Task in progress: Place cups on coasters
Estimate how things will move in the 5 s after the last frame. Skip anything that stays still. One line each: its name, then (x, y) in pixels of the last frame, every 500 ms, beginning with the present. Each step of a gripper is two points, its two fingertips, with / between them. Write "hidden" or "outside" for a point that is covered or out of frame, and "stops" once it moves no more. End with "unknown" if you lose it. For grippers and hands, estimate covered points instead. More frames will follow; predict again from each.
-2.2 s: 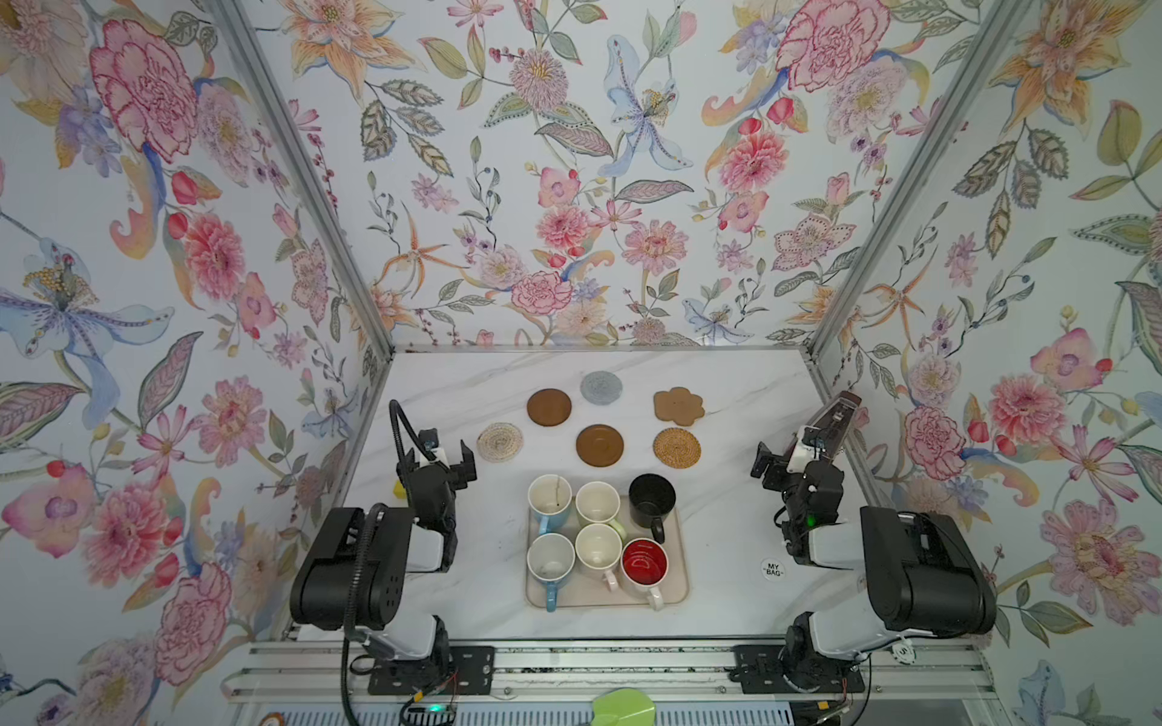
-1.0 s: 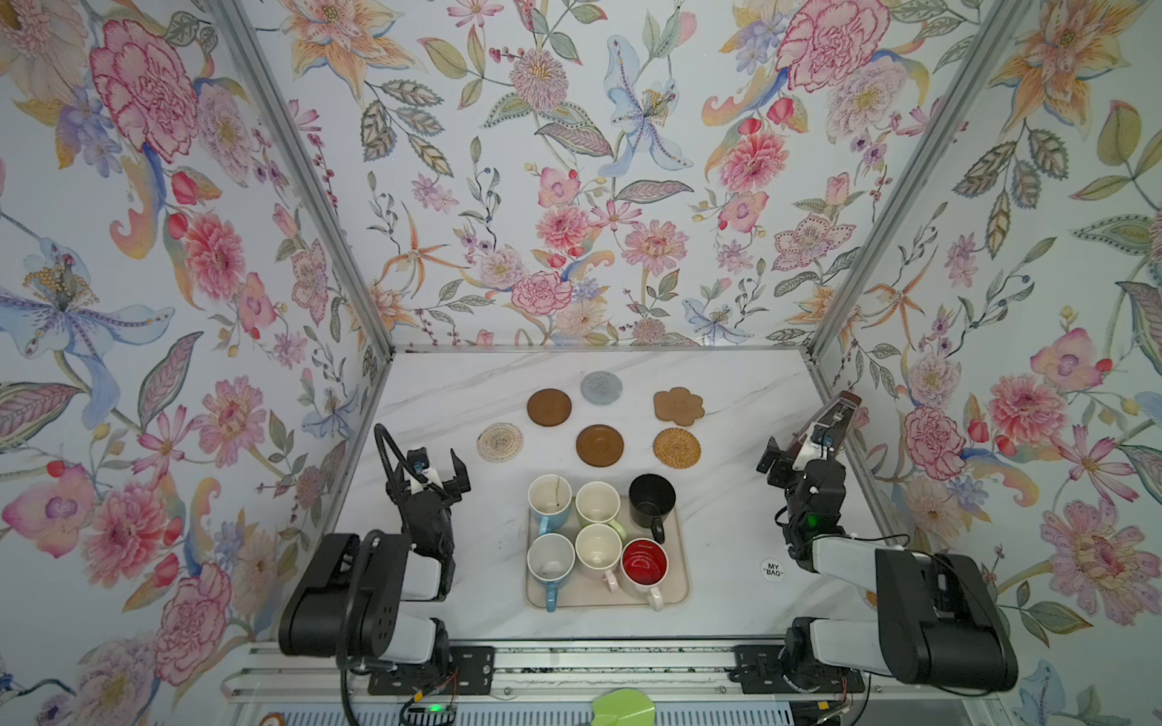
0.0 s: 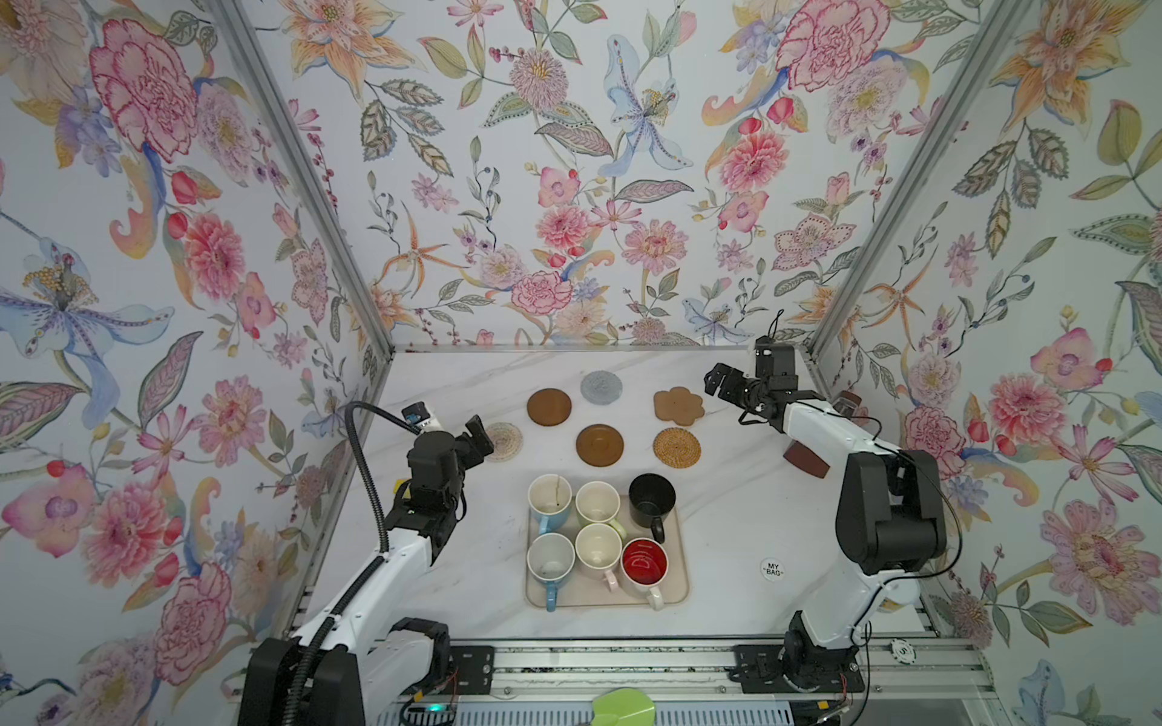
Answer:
paw-shaped cork coaster: (679, 405) (679, 405) (679, 405) (678, 404) (672, 401) (665, 393) (657, 390) stops
robot's right gripper: (705, 378)/(741, 393) (680, 393)/(718, 397) (668, 413)/(707, 413) (665, 414)/(703, 414) (660, 406)/(697, 407) (654, 395)/(691, 396) (649, 379)/(686, 380) (649, 391)/(688, 389) (646, 399)/(684, 396) (641, 399)/(678, 396) (635, 393)/(671, 390)

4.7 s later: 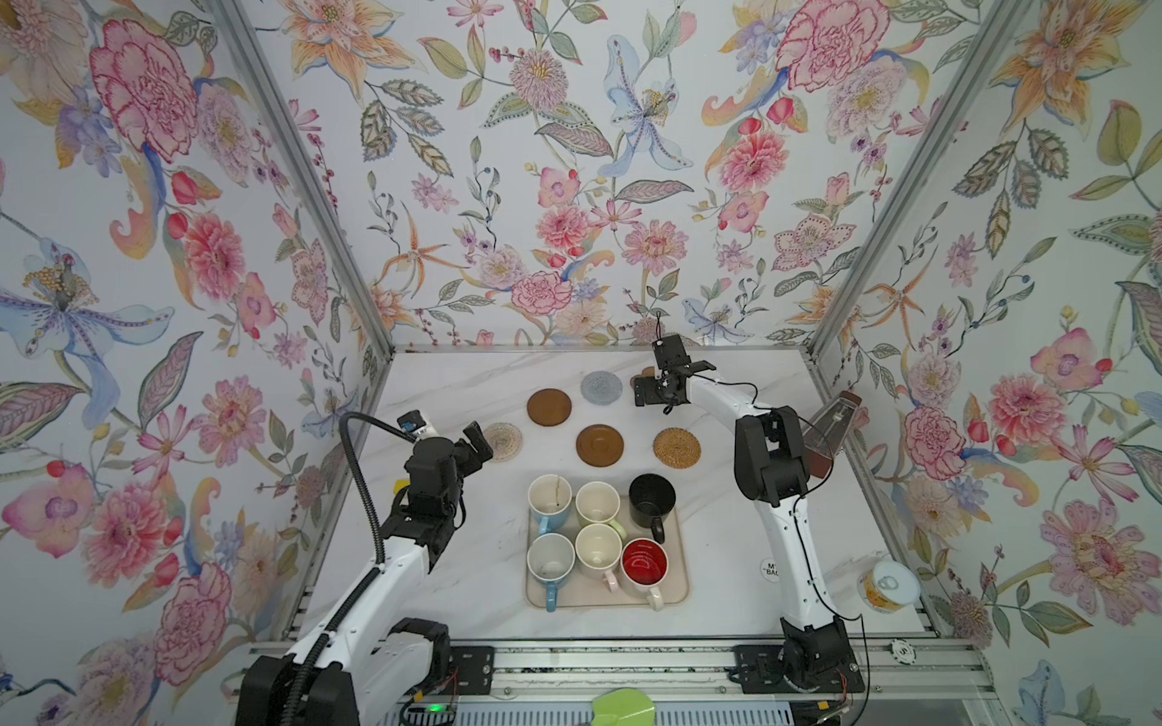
robot's left gripper: (436, 446)/(478, 425) (447, 430)/(488, 409) (493, 407)/(532, 395) (522, 423)/(558, 417) (531, 422)/(564, 417) (532, 421)/(565, 416) (531, 415)/(563, 410) (536, 409)/(567, 403) (532, 403)/(561, 395) (533, 398)/(562, 390) (536, 406)/(567, 398)
robot's right gripper: (637, 396)/(674, 393) (638, 384)/(675, 381) (682, 353)/(725, 357) (711, 383)/(752, 394) stops

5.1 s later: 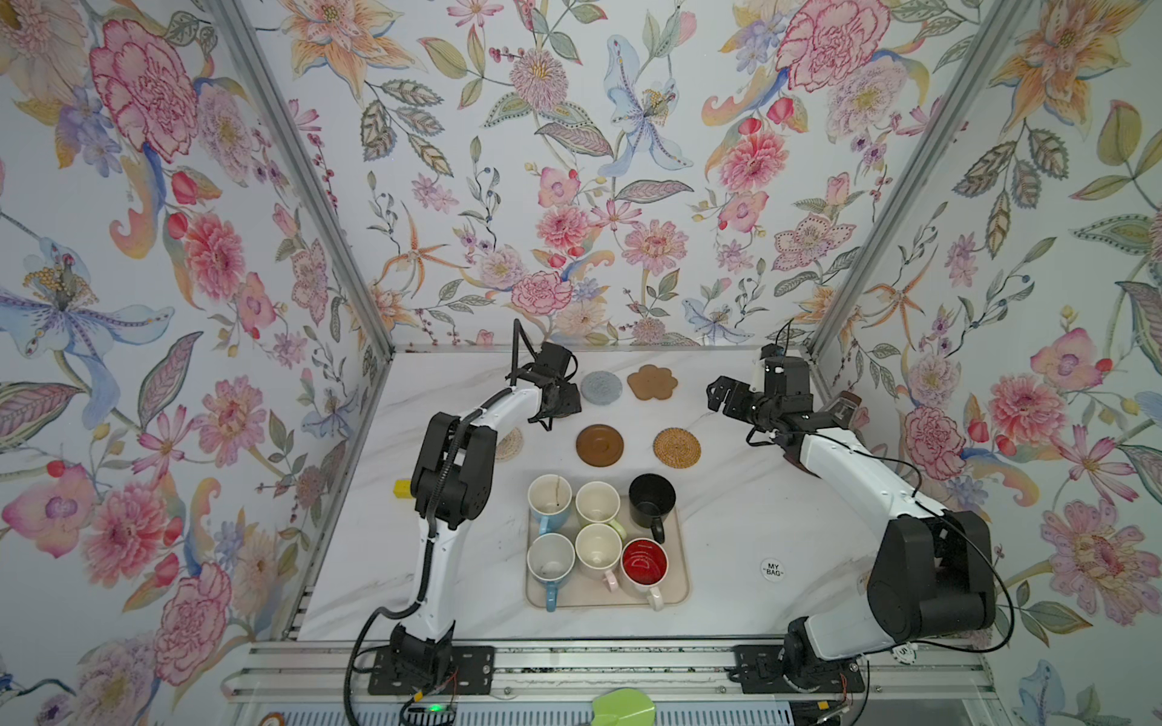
robot's left gripper: (543, 410)/(573, 403) (547, 416)/(577, 410) (546, 416)/(576, 411) (542, 410)/(570, 405) (540, 398)/(571, 394) (509, 382)/(553, 376) (485, 413)/(530, 404) (478, 412)/(523, 400) (475, 412)/(520, 400) (468, 419)/(512, 404) (465, 422)/(509, 406)
robot's right gripper: (708, 389)/(748, 402) (708, 389)/(748, 402) (710, 388)/(749, 402) (711, 388)/(750, 402) (707, 397)/(746, 410) (677, 411)/(719, 418) (663, 442)/(704, 445) (663, 451)/(704, 452) (661, 440)/(698, 442) stops

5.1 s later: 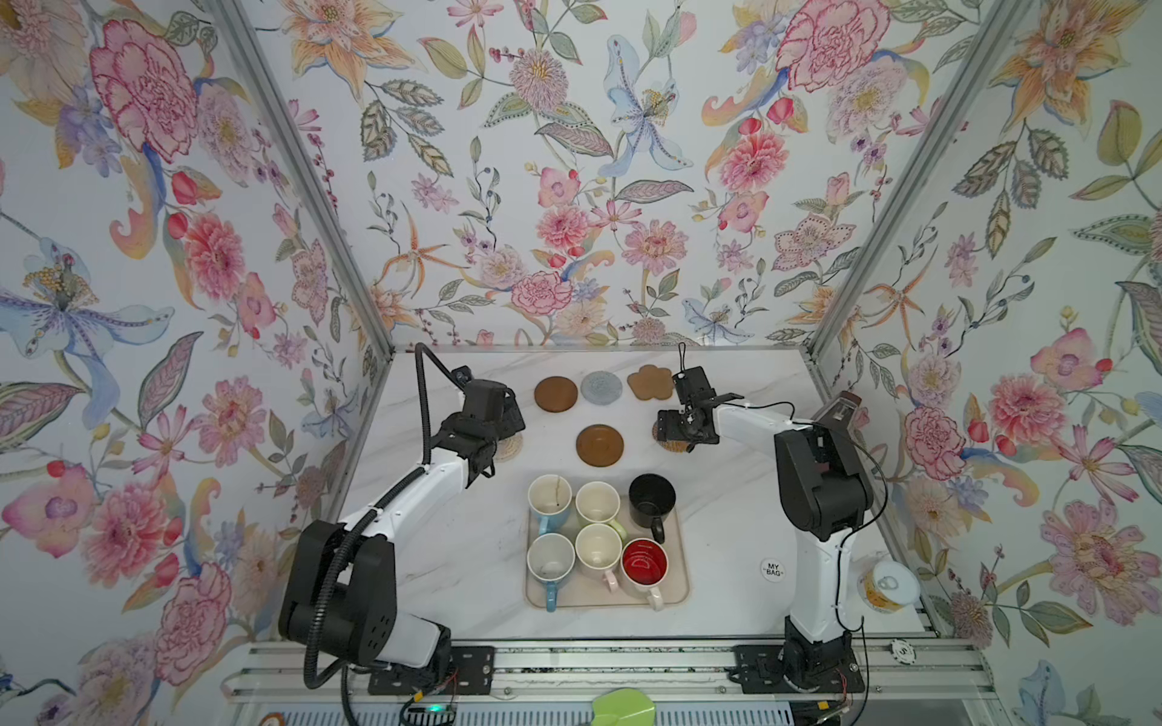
robot's right gripper: (661, 431)/(698, 433) (659, 415)/(694, 417) (662, 426)/(699, 427) (659, 435)/(694, 436) (657, 423)/(691, 425) (640, 414)/(675, 412) (601, 423)/(636, 415) (594, 442)/(626, 429) (604, 436)/(636, 423) (613, 424)/(646, 412) (627, 373)/(665, 369)

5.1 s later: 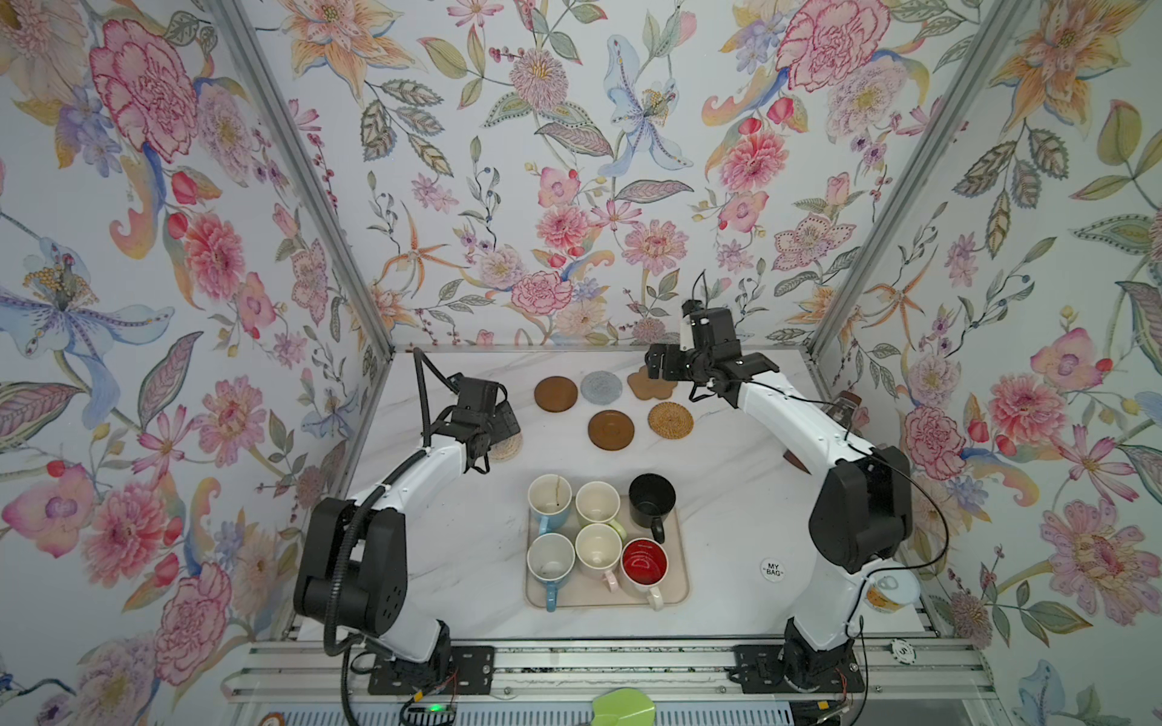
beige woven coaster: (499, 441) (499, 441) (500, 439) (502, 436) (511, 433) (519, 429) stops
robot's left gripper: (465, 435)/(506, 418) (479, 444)/(518, 431) (481, 452)/(518, 441) (485, 447)/(520, 436) (497, 445)/(531, 434) (511, 446)/(546, 435) (495, 417)/(534, 410) (496, 425)/(533, 419) (501, 430)/(536, 423) (508, 427)/(542, 419) (513, 427)/(547, 419)
robot's right gripper: (645, 359)/(686, 360) (670, 367)/(708, 376) (676, 368)/(712, 378) (678, 367)/(715, 378) (679, 369)/(716, 380) (683, 370)/(720, 381) stops

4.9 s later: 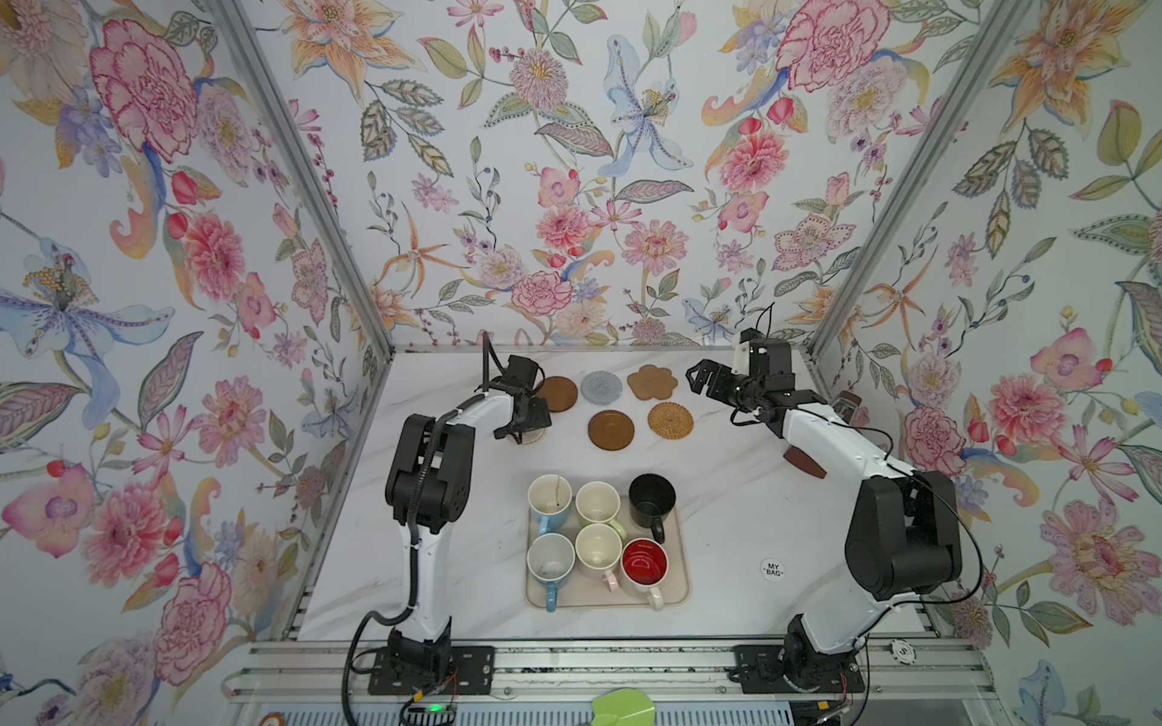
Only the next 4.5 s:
beige woven coaster: (525, 425) (536, 425) (543, 427) (548, 427) (553, 427) stops
robot's left gripper: (510, 427)/(544, 419) (523, 427)/(556, 418) (530, 433)/(563, 423) (537, 434)/(570, 424) (545, 433)/(576, 424) (549, 434)/(581, 423) (553, 432)/(585, 422) (552, 426)/(584, 415) (525, 370)/(567, 361) (492, 402)/(538, 393)
robot's right gripper: (688, 373)/(723, 386) (688, 373)/(723, 387) (688, 375)/(723, 388) (688, 375)/(723, 388) (688, 376)/(723, 390) (690, 376)/(725, 389) (691, 376)/(726, 390) (691, 376)/(726, 390) (683, 400)/(722, 410) (655, 506)/(693, 498)

